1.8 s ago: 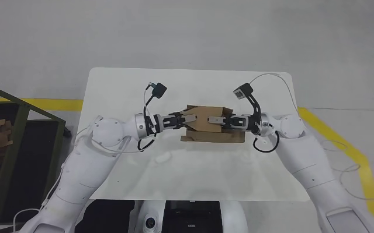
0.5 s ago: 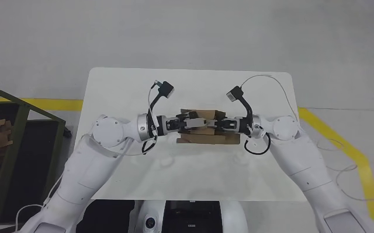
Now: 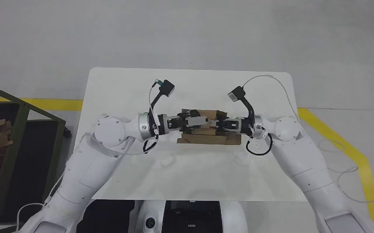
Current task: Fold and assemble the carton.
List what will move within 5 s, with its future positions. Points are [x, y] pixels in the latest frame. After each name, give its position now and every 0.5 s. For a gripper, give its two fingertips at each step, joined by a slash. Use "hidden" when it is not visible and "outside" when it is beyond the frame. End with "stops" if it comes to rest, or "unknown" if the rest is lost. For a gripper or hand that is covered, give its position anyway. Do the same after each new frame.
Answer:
brown cardboard carton: [207, 127] [210, 126] [209, 128] [208, 130] [209, 128] [213, 120] [219, 114] [219, 109] [218, 108] [221, 109] [223, 114]
robot's left gripper: [199, 118]/[206, 120] [189, 113]/[192, 111] [187, 108]/[191, 104] [191, 111]/[195, 108] [188, 107]/[191, 105] [193, 114]/[197, 113] [197, 120]/[203, 120] [204, 124]/[212, 125] [204, 122]/[212, 123] [196, 118]/[202, 117] [178, 106]/[181, 103]
robot's right gripper: [202, 122]/[201, 122] [206, 121]/[206, 121] [201, 130]/[201, 130] [197, 133]/[197, 133] [206, 123]/[206, 123] [210, 115]/[210, 115] [216, 106]/[216, 106] [212, 107]/[212, 107] [210, 108]/[210, 108] [218, 103]/[218, 103] [221, 110]/[221, 110]

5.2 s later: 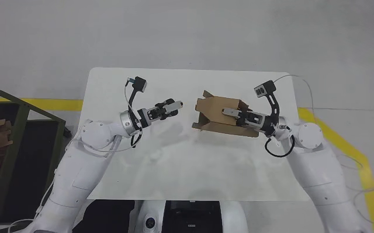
robot's left gripper: [177, 105]/[181, 104] [174, 102]/[181, 103] [172, 109]/[186, 113] [186, 116]/[201, 121] [190, 114]/[204, 119] [190, 113]/[204, 116] [189, 112]/[203, 115] [187, 108]/[198, 112] [177, 91]/[183, 106] [169, 81]/[180, 100] [167, 87]/[181, 120]
robot's right gripper: [222, 110]/[222, 110] [223, 109]/[223, 109] [223, 109]/[223, 109] [221, 109]/[221, 109] [217, 114]/[217, 114] [215, 117]/[215, 117] [217, 113]/[217, 113] [224, 109]/[224, 109] [227, 106]/[227, 106] stops

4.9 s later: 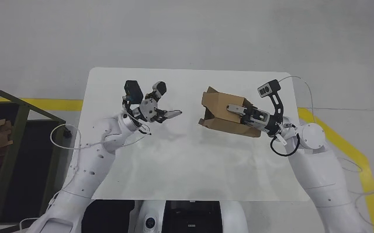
brown cardboard carton: [228, 114] [228, 114] [228, 114] [228, 114] [228, 114] [227, 116] [221, 118] [219, 119] [217, 121] [219, 122] [223, 120]
robot's left gripper: [164, 83]/[181, 114] [171, 94]/[183, 132] [179, 105]/[185, 146] [188, 110]/[191, 151] [187, 107]/[191, 148] [196, 116]/[197, 159] [200, 117]/[200, 159] [203, 116]/[201, 159] [202, 111]/[202, 147] [197, 113]/[197, 139] [185, 103]/[186, 145]
robot's right gripper: [227, 106]/[227, 106] [227, 106]/[227, 106] [227, 106]/[227, 106] [227, 106]/[227, 106] [227, 106]/[227, 106] [224, 108]/[224, 108] [218, 113]/[218, 113] [216, 116]/[216, 116] [215, 118]/[215, 118] [214, 119]/[214, 119] [223, 112]/[222, 112]

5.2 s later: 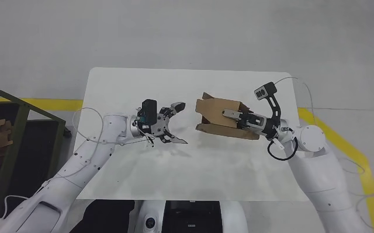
brown cardboard carton: [225, 119] [223, 119] [222, 118] [223, 117] [220, 116] [223, 113] [221, 114] [218, 116] [215, 118] stops
robot's left gripper: [185, 103]/[186, 145] [184, 109]/[184, 149] [184, 106]/[181, 148] [181, 98]/[181, 140] [194, 109]/[190, 152] [194, 85]/[194, 125] [185, 85]/[185, 123] [185, 86]/[186, 125] [185, 86]/[190, 123] [187, 85]/[193, 121] [189, 82]/[194, 119]
robot's right gripper: [223, 112]/[222, 112] [219, 112]/[219, 112] [219, 109]/[218, 109] [221, 108]/[221, 108] [217, 107]/[217, 107] [217, 107]/[217, 107] [223, 104]/[223, 104] [222, 105]/[222, 105] [212, 111]/[212, 111] [206, 115]/[206, 116] [203, 119]/[203, 119]

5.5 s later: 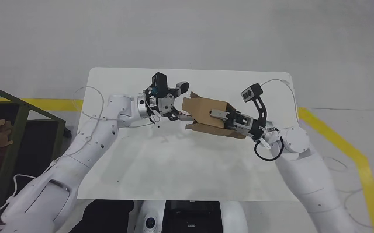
brown cardboard carton: [212, 117] [216, 114] [220, 111] [221, 108] [222, 109] [221, 111] [217, 112] [218, 113] [218, 119] [206, 131] [211, 123]
robot's left gripper: [189, 84]/[194, 121] [187, 85]/[192, 122] [189, 83]/[194, 121] [191, 73]/[197, 109] [192, 75]/[197, 112] [193, 76]/[198, 113] [195, 78]/[199, 114] [196, 79]/[200, 115] [178, 70]/[187, 103] [184, 72]/[193, 104] [188, 76]/[195, 109]
robot's right gripper: [210, 111]/[210, 111] [219, 101]/[219, 101] [218, 99]/[218, 99] [213, 107]/[213, 107] [219, 104]/[219, 104] [215, 106]/[215, 106] [214, 106]/[214, 106] [215, 106]/[215, 107] [216, 115]/[216, 115] [201, 126]/[201, 126] [207, 118]/[206, 118]

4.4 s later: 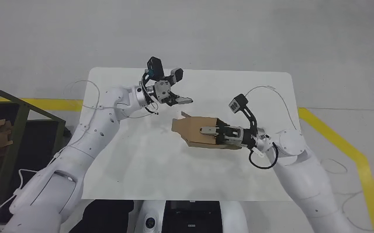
brown cardboard carton: [205, 132] [210, 124] [213, 119] [211, 120] [215, 118] [214, 119] [214, 118] [214, 118] [213, 117] [212, 117] [210, 117]
robot's left gripper: [183, 71]/[192, 103] [187, 76]/[194, 108] [193, 80]/[198, 114] [194, 79]/[199, 114] [179, 71]/[186, 105] [179, 70]/[186, 108] [180, 70]/[188, 105] [184, 73]/[191, 108] [182, 72]/[189, 108] [189, 79]/[194, 115] [194, 82]/[199, 118]
robot's right gripper: [200, 129]/[200, 129] [206, 119]/[206, 120] [208, 114]/[208, 114] [204, 117]/[204, 117] [214, 111]/[214, 112] [207, 113]/[207, 113] [208, 112]/[208, 112] [210, 111]/[210, 111] [213, 107]/[213, 107] [210, 109]/[210, 110] [206, 110]/[206, 110]

